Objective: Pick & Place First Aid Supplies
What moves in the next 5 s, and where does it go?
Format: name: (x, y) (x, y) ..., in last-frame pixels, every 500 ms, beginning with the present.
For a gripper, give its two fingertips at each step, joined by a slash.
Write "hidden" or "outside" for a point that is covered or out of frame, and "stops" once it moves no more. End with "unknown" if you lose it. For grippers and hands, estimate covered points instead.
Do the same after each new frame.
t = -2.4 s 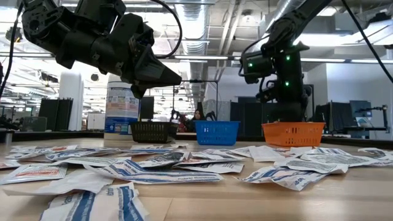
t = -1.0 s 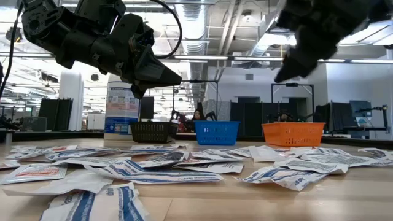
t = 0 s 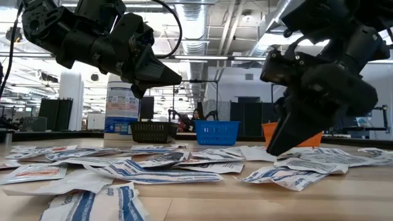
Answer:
small orange and white packet: (284, 152) (285, 153) (286, 153) (286, 152) (284, 152) (283, 153) (283, 153) (284, 154) (291, 150) (292, 111) (292, 81)
large blue-striped bandage packet: (284, 177) (284, 177) (284, 177) (284, 177) (284, 177) (284, 178) (282, 179) (277, 182) stops
white printed wipe packet: (311, 166) (311, 166) (311, 166) (311, 166) (305, 164) (302, 164) (297, 164) (289, 166) stops
right gripper: (274, 156)/(267, 152) (273, 156)/(266, 151) (276, 157)/(270, 153) (295, 147)/(283, 144) (297, 155)/(280, 146) (291, 157)/(275, 149) (286, 158)/(274, 152) (284, 158)/(278, 154) (289, 154)/(284, 151) (292, 112)/(288, 109) (294, 80)/(290, 77)

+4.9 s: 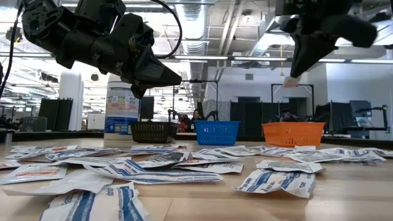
small orange and white packet: (61, 149) (61, 149) (61, 149) (61, 149) (61, 149) (61, 149) (61, 149) (61, 149) (61, 149) (64, 150) (74, 149)
left gripper: (181, 83)/(181, 79) (181, 83)/(181, 79) (181, 83)/(181, 79) (181, 83)/(181, 79) (181, 83)/(181, 79) (181, 83)/(181, 79) (174, 84)/(175, 79) (121, 112)/(125, 109) (61, 139)/(67, 138) (63, 150)/(69, 149) (107, 134)/(111, 132)
right gripper: (295, 78)/(291, 76) (290, 87)/(287, 85) (288, 101)/(285, 99) (286, 116)/(283, 113) (273, 111)/(270, 108) (248, 79)/(245, 75) (244, 71)/(241, 67) stops

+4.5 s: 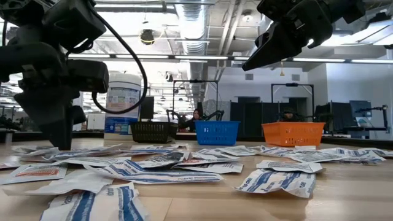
small orange and white packet: (64, 150) (74, 149) (79, 149) (79, 149) (83, 149) (96, 148) (107, 147) (111, 147) (131, 141) (145, 107) (151, 98)
blue-striped bandage packet: (88, 150) (93, 150) (95, 150) (95, 150) (96, 150) (101, 150) (106, 150) (109, 149) (122, 147) (147, 128) (157, 120)
left gripper: (63, 150)/(69, 149) (107, 134)/(111, 132) (112, 133)/(115, 130) (93, 141)/(100, 138) (86, 147)/(98, 144) (95, 147)/(104, 144) (108, 144)/(113, 140) (112, 145)/(120, 142) (119, 147)/(125, 144) (142, 113)/(146, 110) (150, 105)/(153, 101)
right gripper: (245, 71)/(242, 67) (245, 71)/(242, 67) (245, 71)/(242, 67) (245, 71)/(242, 67) (245, 71)/(242, 67) (245, 71)/(242, 67) (245, 71)/(242, 67) (245, 71)/(242, 67) (245, 71)/(242, 67) (230, 53)/(227, 48) (200, 72)/(197, 66)

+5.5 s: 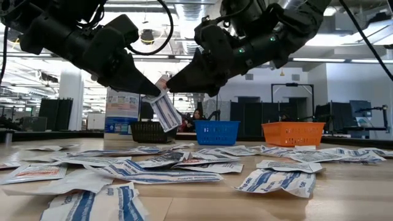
small orange and white packet: (158, 89) (158, 87) (165, 106) (185, 97) (248, 78) (280, 115) (285, 122) hidden hidden hidden hidden
blue-striped bandage packet: (166, 112) (166, 110) (165, 131) (161, 148) stops
left gripper: (157, 96)/(160, 93) (158, 95)/(161, 91) (157, 112)/(161, 108) (150, 131)/(156, 128) (151, 131)/(156, 128) (151, 130)/(157, 127) (152, 130)/(158, 126) (154, 135)/(160, 131) (155, 140)/(162, 136) (155, 144)/(164, 140) (156, 144)/(165, 141)
right gripper: (171, 91)/(166, 83) (167, 84)/(165, 80) (176, 104)/(174, 100) (196, 91)/(193, 88) (255, 75)/(252, 72) (286, 112)/(283, 109) (288, 119)/(284, 116) (277, 108)/(273, 104) (266, 97)/(262, 92) (258, 88)/(253, 82) (258, 88)/(253, 82)

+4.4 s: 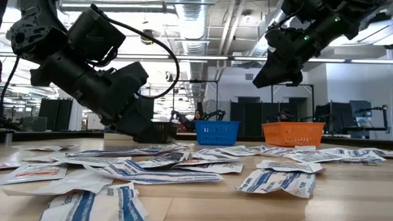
blue-striped bandage packet: (161, 149) (161, 149) (168, 142) (177, 133) (183, 114) (186, 98) (187, 98) (186, 98) (185, 96) (186, 97) (195, 112)
left gripper: (155, 144)/(163, 140) (156, 144)/(164, 140) (160, 135)/(167, 131) (166, 123)/(170, 119) (170, 103)/(173, 99) (173, 87)/(175, 83) (173, 86)/(175, 82) (173, 86)/(175, 81) (173, 84)/(175, 80) stops
right gripper: (258, 88)/(253, 82) (258, 88)/(253, 82) (252, 87)/(247, 80) (244, 85)/(240, 78) (215, 87)/(209, 79) (185, 90)/(179, 82) (180, 94)/(177, 89) (184, 101)/(181, 97) (190, 112)/(187, 107) (196, 115)/(192, 111) (206, 129)/(203, 124)

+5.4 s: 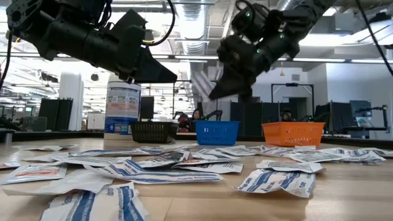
blue-striped bandage packet: (203, 85) (216, 109) hidden hidden hidden hidden hidden hidden hidden hidden hidden
white-backed bandage packet: (176, 147) (176, 147) (176, 147) (176, 147) (176, 146) (179, 137) (180, 104) (181, 113) (183, 114) (182, 98) (182, 79)
left gripper: (175, 82)/(177, 77) (175, 82)/(177, 77) (173, 100)/(176, 96) (170, 121)/(174, 118) (165, 147)/(170, 143) (167, 138)/(171, 135) (171, 103)/(173, 99) (171, 99)/(173, 96) (171, 97)/(174, 94) (172, 91)/(173, 87) (172, 84)/(173, 79)
right gripper: (212, 99)/(209, 96) (224, 120)/(221, 117) (224, 97)/(220, 92) (226, 75)/(223, 70) (234, 66)/(230, 59) (222, 73)/(217, 65) (190, 99)/(186, 91) (183, 91)/(179, 82) (188, 94)/(185, 85) (189, 92)/(186, 84) (189, 89)/(185, 80)

